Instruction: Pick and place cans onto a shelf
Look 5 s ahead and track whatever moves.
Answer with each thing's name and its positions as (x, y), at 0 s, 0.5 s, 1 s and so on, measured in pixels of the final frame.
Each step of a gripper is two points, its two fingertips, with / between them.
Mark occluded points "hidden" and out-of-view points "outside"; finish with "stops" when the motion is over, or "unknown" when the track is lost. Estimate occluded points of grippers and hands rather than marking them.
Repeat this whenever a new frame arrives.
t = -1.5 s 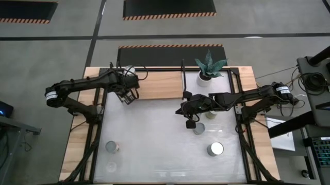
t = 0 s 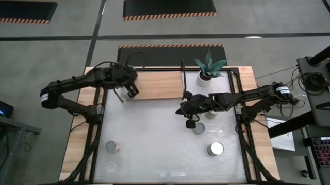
robot's left gripper: (133, 79)/(133, 79) (128, 78)/(128, 78) (130, 80)/(130, 80) (131, 80)/(131, 80) (137, 78)/(137, 78) (149, 96)/(149, 96) stops
robot's right gripper: (175, 113)/(175, 113) (175, 113)/(175, 113) (175, 112)/(175, 112) (175, 112)/(175, 112) (177, 113)/(177, 113) (192, 121)/(192, 121) (212, 116)/(212, 116) (211, 115)/(213, 111) (212, 113)/(212, 113) (210, 110)/(210, 110) (204, 106)/(204, 106)

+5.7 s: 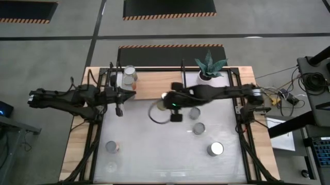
can with green label: (163, 102) (153, 93) hidden hidden hidden hidden hidden hidden (150, 89) stops
robot's right gripper: (168, 102)/(168, 102) (151, 90)/(151, 89) (150, 90)/(150, 90) (150, 91)/(150, 91) (150, 92)/(150, 92) (149, 91)/(149, 91) (149, 90)/(149, 90) (149, 90)/(149, 88) (152, 79)/(152, 76) (156, 77)/(156, 77) (155, 84)/(155, 84)

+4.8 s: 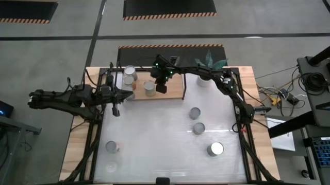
robot's right gripper: (155, 82)/(155, 82) (155, 84)/(155, 84) (154, 85)/(154, 84) (163, 100)/(163, 100) (195, 139)/(195, 139) (210, 152)/(211, 151) (209, 153)/(214, 149) (209, 152)/(211, 151) (207, 150)/(208, 150) (205, 151)/(205, 151) (204, 153)/(208, 149)

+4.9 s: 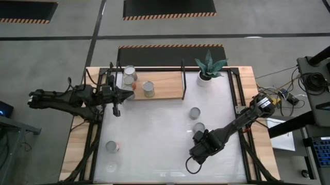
can with blue label: hidden hidden hidden hidden hidden (201, 144) (198, 143) (197, 143) (194, 142) (184, 133) (173, 124)
robot's right gripper: (204, 153)/(208, 149) (204, 150)/(204, 150) (195, 147)/(196, 147) (196, 146)/(196, 144) (198, 151)/(200, 142) (197, 152)/(199, 144) (195, 149)/(195, 148) (195, 148)/(195, 148) (194, 148)/(194, 148) (189, 146)/(189, 146) (173, 126)/(173, 126)

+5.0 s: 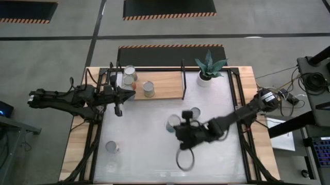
can with blue label: (173, 124) (166, 90) (165, 81) (166, 75) (167, 76) (167, 73) (167, 73) (176, 73) (180, 75) stops
robot's left gripper: (136, 92)/(136, 92) (136, 92)/(136, 92) (136, 92)/(136, 92) (137, 92)/(137, 92) (136, 92)/(136, 92) (136, 91)/(136, 91) (136, 92)/(136, 92) (136, 92)/(136, 92) (137, 92)/(137, 92) (139, 94)/(139, 94) (158, 93)/(158, 93)
robot's right gripper: (173, 126)/(173, 126) (165, 86)/(165, 86) (161, 75)/(161, 75) (164, 66)/(164, 66) (165, 71)/(165, 70) (162, 62)/(162, 62) (165, 67)/(165, 67) (166, 76)/(166, 76) (166, 74)/(166, 73) (170, 82)/(170, 81) (184, 99)/(184, 99)

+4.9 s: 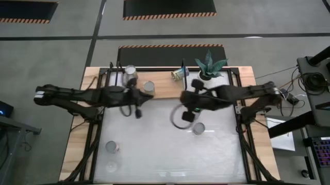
can with blue label: (180, 75) (180, 75) (180, 75) (180, 75) (178, 74) (174, 74) (172, 76) (172, 76) (170, 76) (167, 77) (165, 78)
robot's left gripper: (154, 96)/(154, 96) (174, 82)/(174, 82) (180, 74)/(180, 74) (179, 71)/(179, 71) (174, 76)/(174, 76) (171, 80)/(171, 80) (168, 68)/(168, 68) (171, 69)/(171, 69) (170, 72)/(170, 72) (167, 69)/(167, 69) (162, 66)/(162, 66)
robot's right gripper: (181, 98)/(181, 98) (191, 98)/(191, 98) (197, 98)/(197, 98) (197, 99)/(197, 99) (197, 99)/(197, 99) (197, 99)/(197, 99) stops

